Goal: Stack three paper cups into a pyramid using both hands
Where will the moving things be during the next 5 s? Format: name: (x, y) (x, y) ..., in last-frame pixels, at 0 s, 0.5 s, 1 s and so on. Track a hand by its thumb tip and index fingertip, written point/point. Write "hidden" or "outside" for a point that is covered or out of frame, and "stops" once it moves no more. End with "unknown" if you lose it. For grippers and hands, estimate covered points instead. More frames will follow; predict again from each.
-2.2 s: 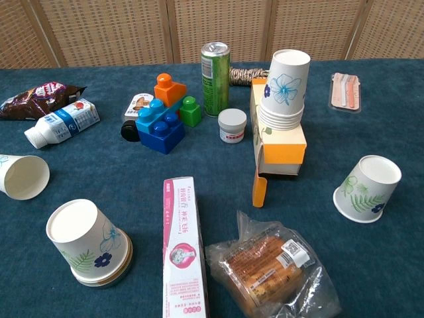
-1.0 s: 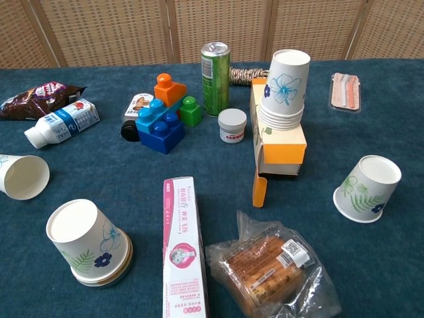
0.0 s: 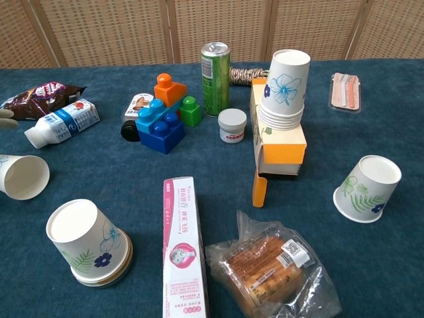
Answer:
white floral paper cup: (17, 176) (17, 176) (13, 177) (2, 151) (3, 145) (10, 149) (23, 153) (33, 161) (36, 165) stops
left robot hand: (0, 182)/(17, 125) (0, 185)/(11, 149) (0, 184)/(2, 155) outside (0, 154)/(7, 123) (0, 154)/(18, 127) (4, 152)/(36, 133) (6, 156)/(63, 123) (3, 162)/(59, 114) (0, 170)/(43, 114) (3, 173)/(37, 126)

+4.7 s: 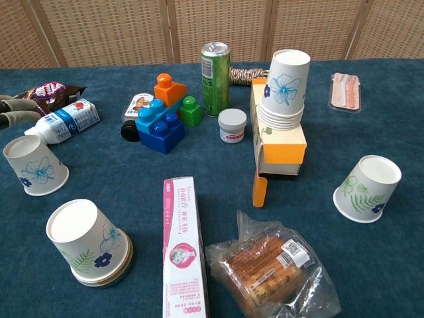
white floral paper cup: (36, 166) (32, 167) (40, 165) (87, 149) (140, 142) (178, 143) (184, 148) stops
left robot hand: (0, 174)/(39, 117) (6, 172)/(35, 132) (21, 168)/(43, 138) (68, 153)/(89, 120) (121, 144)/(144, 111) (160, 146)/(182, 113) (167, 152)/(189, 119) (155, 157)/(194, 101) (116, 154)/(162, 94) (61, 155)/(119, 88) (17, 192)/(91, 121)

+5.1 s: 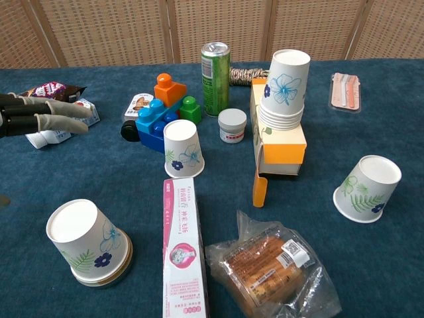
white floral paper cup: (87, 240) (87, 240) (87, 240) (87, 237) (84, 212) (76, 169) (99, 159) (116, 153) (128, 151) (139, 152) (145, 153)
left robot hand: (9, 201)/(87, 129) (7, 240)/(94, 163) (39, 256)/(122, 188) (59, 249)/(119, 205) (60, 221)/(104, 187) (57, 178)/(90, 145) (83, 169)/(110, 136) (103, 163)/(124, 131) (117, 161)/(133, 128) (129, 162)/(142, 127) (132, 163)/(149, 116)

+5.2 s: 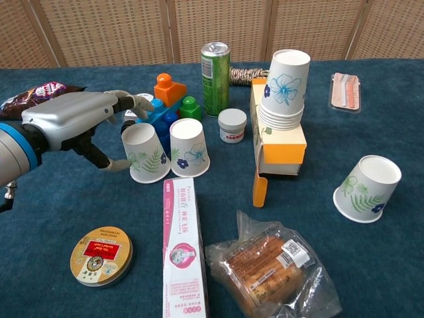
white floral paper cup: (367, 189) (367, 189) (367, 189) (367, 189) (367, 189) (367, 189) (367, 189) (367, 189) (368, 186) (360, 163) (312, 114)
left robot hand: (131, 163)/(152, 109) (79, 146)/(109, 81) (42, 134)/(79, 64) outside outside outside outside outside outside outside outside
right robot hand: outside outside outside outside outside outside (400, 213)/(358, 128) (379, 206)/(348, 144) (373, 191)/(352, 149) (365, 166)/(345, 125) (320, 116)/(295, 66)

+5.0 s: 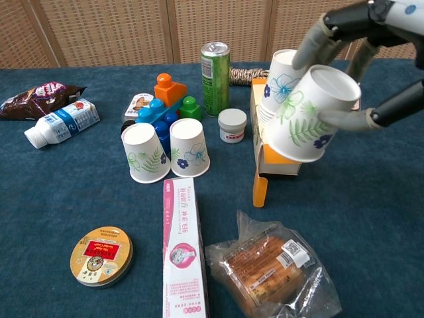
white floral paper cup: (312, 114) (253, 95) (217, 89) (191, 89) (179, 90) (170, 97) (160, 105) (160, 107) (159, 111) stops
right robot hand: (320, 116)/(295, 66) (255, 95)/(231, 45) (214, 89)/(193, 42) (184, 90)/(164, 45) (173, 91)/(151, 52) (166, 99)/(143, 64) (154, 110)/(133, 75) (154, 111)/(134, 77) (150, 118)/(125, 64) (150, 118)/(119, 43) (151, 111)/(121, 30)

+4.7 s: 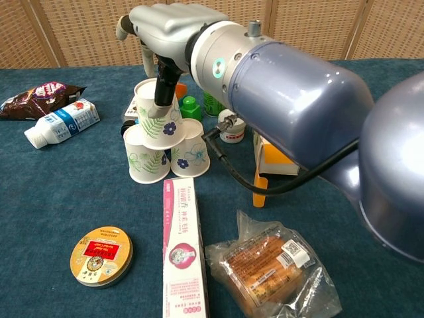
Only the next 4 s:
right robot hand: (151, 115)/(121, 38) (151, 109)/(122, 25) (153, 103)/(129, 16) (168, 89)/(158, 5) (241, 45)/(238, 0) (317, 18)/(315, 0) outside outside outside

